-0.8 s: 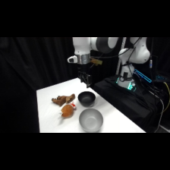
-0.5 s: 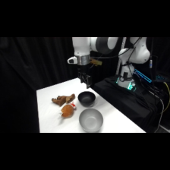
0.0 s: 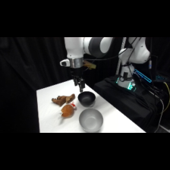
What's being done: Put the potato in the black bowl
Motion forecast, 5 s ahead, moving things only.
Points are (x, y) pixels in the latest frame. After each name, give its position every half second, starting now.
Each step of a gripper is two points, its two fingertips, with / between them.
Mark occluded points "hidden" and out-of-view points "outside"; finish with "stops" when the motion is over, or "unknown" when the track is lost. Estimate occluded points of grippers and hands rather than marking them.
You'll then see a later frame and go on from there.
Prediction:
brown plush chicken toy: (68, 110) (68, 110) (67, 111) (65, 111) (64, 111) (65, 109) (66, 106) (71, 97) (79, 92) (83, 93) (85, 95)
robot gripper: (76, 86)/(81, 92) (70, 93)/(75, 100) (68, 98)/(72, 105) (66, 104)/(69, 110) (64, 109)/(66, 114) (64, 107)/(66, 110) (66, 104)/(67, 106) (72, 93)/(73, 96) (79, 90)/(80, 92) (83, 89)/(85, 92) (85, 89)/(88, 92)

